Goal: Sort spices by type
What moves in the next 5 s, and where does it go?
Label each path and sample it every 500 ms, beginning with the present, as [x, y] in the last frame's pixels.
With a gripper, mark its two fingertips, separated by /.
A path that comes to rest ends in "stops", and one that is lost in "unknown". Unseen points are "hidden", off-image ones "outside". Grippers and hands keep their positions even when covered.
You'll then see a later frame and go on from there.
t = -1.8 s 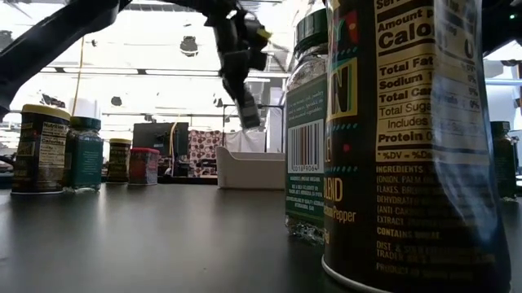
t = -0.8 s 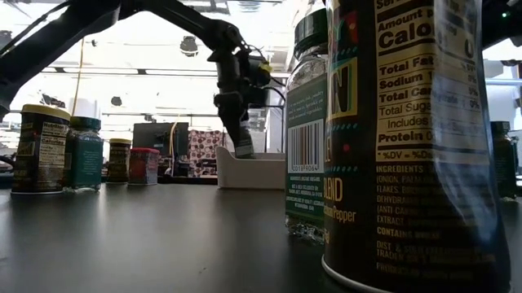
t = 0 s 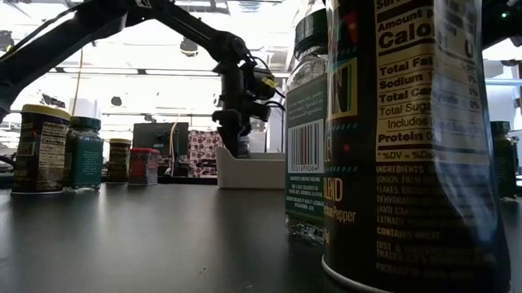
robot's left gripper: [233, 158]/[228, 158] [239, 157]/[234, 159] [239, 157]/[234, 159] [240, 157]/[235, 158] [238, 157]/[233, 159] [236, 151]/[233, 152] [225, 118]/[227, 116] [257, 66]/[260, 53] [312, 71]/[322, 54] [282, 85]/[289, 71] [189, 50]/[182, 30]
robot's right gripper: [362, 98]/[369, 110] [362, 98]/[369, 110] [362, 98]/[369, 110] [362, 98]/[369, 110] [362, 98]/[369, 110] [362, 98]/[369, 110] [363, 99]/[369, 111] [377, 97]/[377, 114] [410, 54]/[398, 79] [391, 28]/[379, 57] [362, 51]/[372, 76]

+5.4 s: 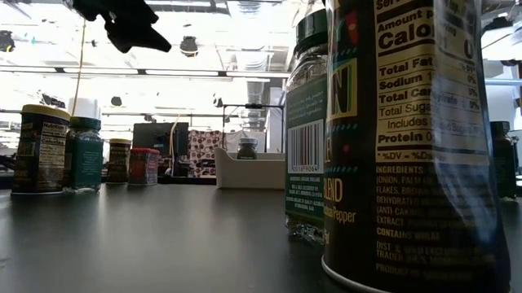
black seasoning canister with yellow label: [412, 134] [412, 134] [412, 134] [412, 134] [412, 134] [412, 134] [412, 134] [415, 134] [441, 134] [461, 59] [487, 8]
robot's left gripper: [167, 46]/[156, 24] [166, 51]/[154, 30] [166, 50]/[154, 30] [157, 63]/[142, 46] [143, 78]/[124, 68] stops
robot's right gripper: [397, 66]/[411, 92] [461, 61]/[461, 89] [468, 26]/[480, 77] outside/[520, 39] outside/[436, 19] outside/[414, 60] [274, 33]/[410, 103] [280, 64]/[405, 117] [300, 64]/[408, 110] outside/[478, 32] outside

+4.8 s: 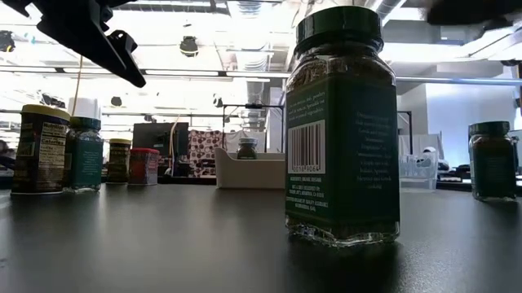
black seasoning canister with yellow label: [471, 3] [511, 16] hidden hidden hidden hidden hidden hidden hidden hidden hidden
robot's left gripper: [141, 80]/[122, 69] [140, 81]/[124, 68] [141, 79]/[124, 65] [143, 77]/[126, 62] stops

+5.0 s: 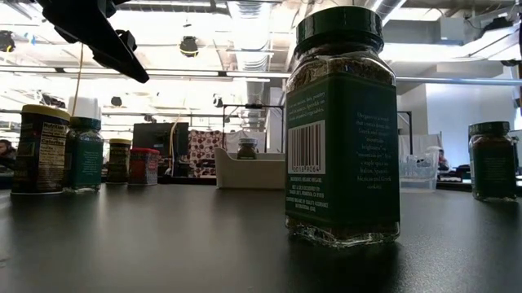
robot's left gripper: [144, 75]/[129, 59] [144, 75]/[128, 59] [144, 75]/[129, 59] [150, 78]/[138, 63] [178, 69]/[180, 55] [173, 57]/[178, 53] [157, 72]/[166, 71] [150, 87]/[166, 85] [136, 128]/[156, 131] [133, 133]/[152, 137] [135, 134]/[155, 137]
robot's right gripper: outside outside outside [414, 42]/[416, 81] [344, 40]/[364, 78] [315, 33]/[336, 72] [308, 40]/[330, 76] [333, 63]/[356, 89] [337, 68]/[357, 92] stops

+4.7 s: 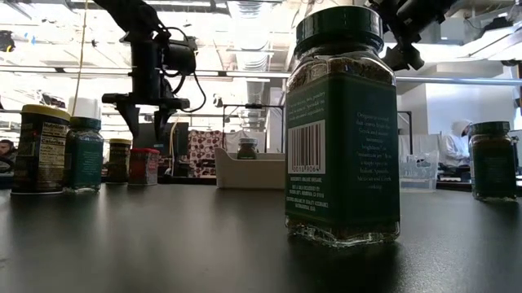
red spice tin: [144, 166] [144, 166] [144, 166] [144, 166] [144, 166] [144, 166] [144, 166] [145, 162] [148, 153] [154, 141] [182, 126]
robot's left gripper: [137, 133]/[156, 136] [135, 134]/[155, 137] [132, 136]/[152, 139] [133, 137]/[153, 140] [134, 137]/[156, 140] [133, 137]/[158, 140] [131, 146]/[156, 149] [132, 155]/[155, 158] [132, 155]/[149, 158] [148, 131]/[158, 131] [178, 118]/[180, 114]

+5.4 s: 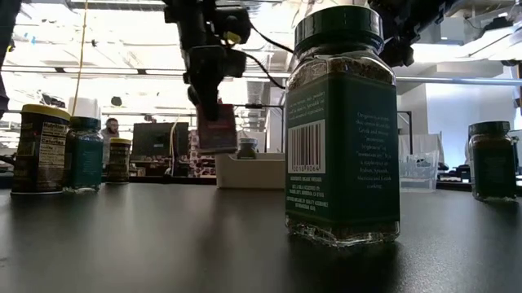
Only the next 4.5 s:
red spice tin: [217, 129] [274, 137] hidden hidden hidden hidden hidden hidden hidden hidden
robot's left gripper: [211, 127]/[212, 122] [260, 143]/[260, 140] [289, 141]/[289, 139] [315, 133]/[320, 130] [312, 148]/[320, 146] [315, 152]/[325, 149] [314, 142]/[324, 137] [280, 106]/[282, 97] [266, 126]/[262, 113] [227, 84]/[221, 68]
robot's right gripper: [342, 71]/[352, 90] [351, 83]/[361, 99] [387, 105]/[397, 117] [400, 94]/[405, 109] [407, 97]/[410, 111] [407, 97]/[410, 111] [408, 98]/[410, 111] [396, 98]/[389, 106] [358, 110]/[351, 121] [320, 122]/[311, 127]

